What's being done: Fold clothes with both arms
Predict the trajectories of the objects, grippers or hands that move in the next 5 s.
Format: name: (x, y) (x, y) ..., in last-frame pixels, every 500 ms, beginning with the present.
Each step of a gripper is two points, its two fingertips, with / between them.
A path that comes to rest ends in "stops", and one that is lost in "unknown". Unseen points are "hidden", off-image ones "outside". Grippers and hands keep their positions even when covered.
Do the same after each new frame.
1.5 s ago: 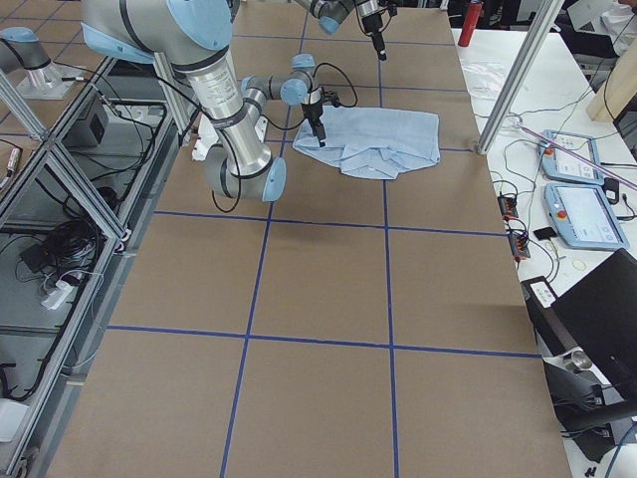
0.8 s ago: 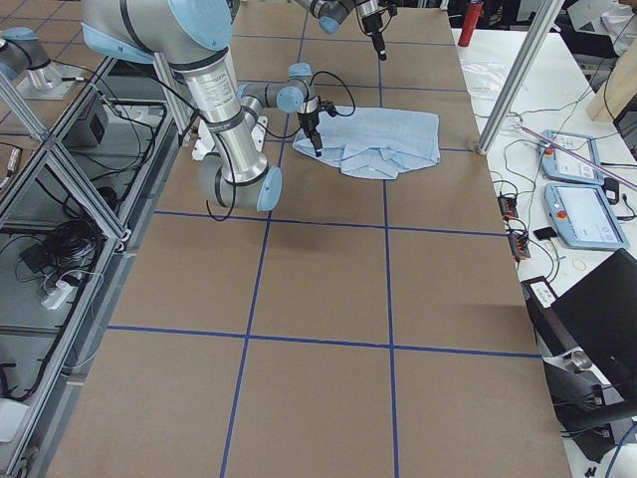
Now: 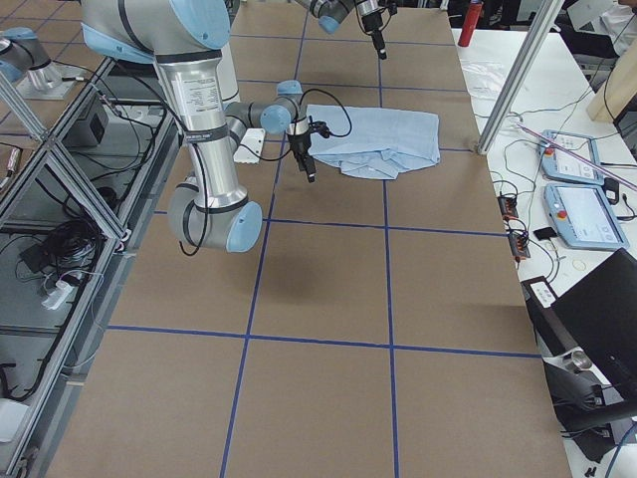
robot's left gripper: (382, 59)/(385, 61) (382, 59)/(384, 60) (382, 59)/(384, 60) (382, 59)/(384, 60) (383, 59)/(385, 60) (383, 59)/(386, 60) (383, 59)/(385, 60) (383, 59)/(385, 60) (383, 58)/(385, 60) (383, 58)/(385, 60) (363, 61)/(367, 62)
robot's right gripper: (303, 173)/(312, 183) (299, 185)/(308, 195) (304, 161)/(302, 175) (308, 138)/(292, 152) (313, 135)/(294, 145) (314, 140)/(295, 149) (314, 143)/(296, 152) (314, 144)/(298, 152) (313, 146)/(302, 151) (309, 146)/(308, 146) (308, 143)/(307, 143)

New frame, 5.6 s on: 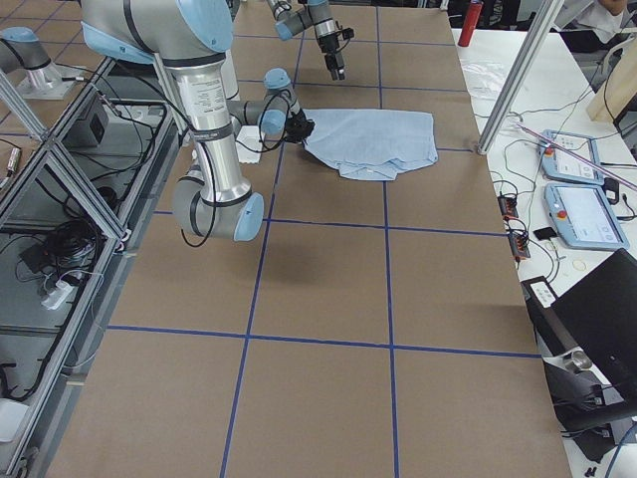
robot's left gripper: (320, 94)/(327, 95) (302, 107)/(309, 110) (299, 112)/(305, 114) (300, 113)/(303, 115) (302, 110)/(302, 110) (298, 89)/(298, 89) (308, 70)/(308, 70) (359, 84)/(359, 84) (397, 93)/(397, 93) (413, 97)/(419, 99) (410, 84)/(416, 89)
robot's right gripper: (305, 146)/(304, 147) (304, 146)/(304, 147) (304, 146)/(304, 147) (304, 146)/(304, 147) (305, 144)/(304, 145) (297, 136)/(297, 137) (314, 124)/(314, 124) (368, 133)/(367, 133) (402, 145)/(401, 146) (426, 146)/(417, 154) (438, 169)/(426, 187)

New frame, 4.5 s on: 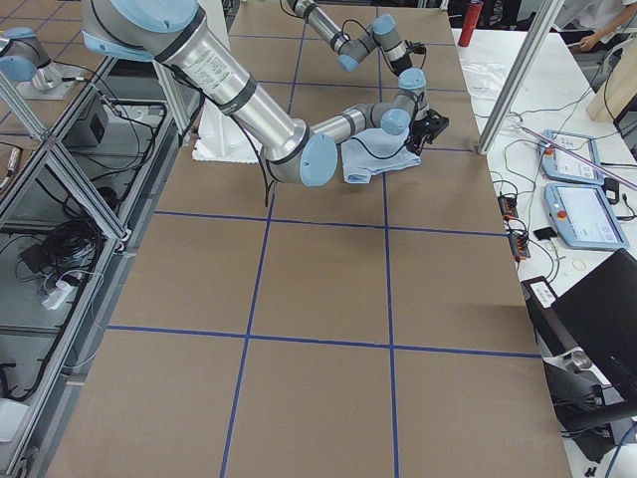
robot's left gripper: (413, 97)/(419, 99) (410, 84)/(416, 89) (402, 38)/(398, 45) (387, 5)/(380, 14) outside/(380, 2) outside stops
robot's right gripper: (426, 146)/(417, 154) (438, 169)/(426, 187) (431, 227)/(432, 252) (419, 274)/(424, 304) (409, 294)/(418, 328) (401, 287)/(410, 321) (396, 287)/(405, 320) (395, 284)/(403, 317) (394, 281)/(403, 313) (396, 269)/(406, 301) (396, 265)/(407, 297)

